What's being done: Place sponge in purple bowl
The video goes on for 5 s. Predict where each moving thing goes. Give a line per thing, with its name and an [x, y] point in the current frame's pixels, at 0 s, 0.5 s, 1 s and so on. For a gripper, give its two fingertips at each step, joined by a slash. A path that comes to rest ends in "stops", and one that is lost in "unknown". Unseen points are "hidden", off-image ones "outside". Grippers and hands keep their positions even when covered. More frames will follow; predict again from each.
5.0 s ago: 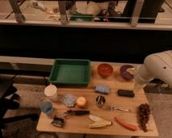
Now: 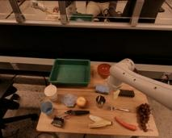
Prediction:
robot's right gripper: [113, 98]/[103, 82] [110, 96]/[101, 80] [107, 95]/[99, 79] [105, 91]/[98, 76] [104, 92]/[99, 76] [102, 93]/[97, 78] [102, 94]/[97, 79] [103, 94]/[99, 79] [104, 95]/[100, 81] [104, 96]/[100, 82] [104, 95]/[101, 82]

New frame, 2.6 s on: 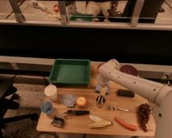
robot's right gripper: [101, 94]/[96, 79] [102, 94]/[97, 79] [103, 94]/[100, 79] [104, 95]/[100, 81] [104, 96]/[100, 82] [104, 95]/[101, 82] [105, 96]/[102, 83] [105, 96]/[102, 84] [105, 95]/[103, 86] [105, 97]/[102, 84] [106, 97]/[103, 84]

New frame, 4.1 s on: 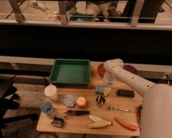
blue sponge: [102, 90] [102, 91] [102, 91] [102, 92] [102, 93] [103, 93] [103, 94] [103, 94] [103, 93] stops
robot's right gripper: [105, 95]/[103, 86] [105, 97]/[102, 84] [106, 97]/[103, 84] [106, 97]/[103, 85] [106, 97]/[103, 87] [104, 94]/[103, 90] [105, 92]/[105, 91] [106, 94]/[105, 92] [107, 97]/[105, 89] [108, 97]/[105, 84] [107, 90]/[105, 84]

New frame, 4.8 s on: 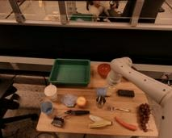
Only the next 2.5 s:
robot's right gripper: [107, 92]/[105, 84] [106, 85]/[106, 84] [106, 90]/[104, 83] [106, 95]/[102, 81] [106, 96]/[101, 82] [105, 97]/[100, 83]

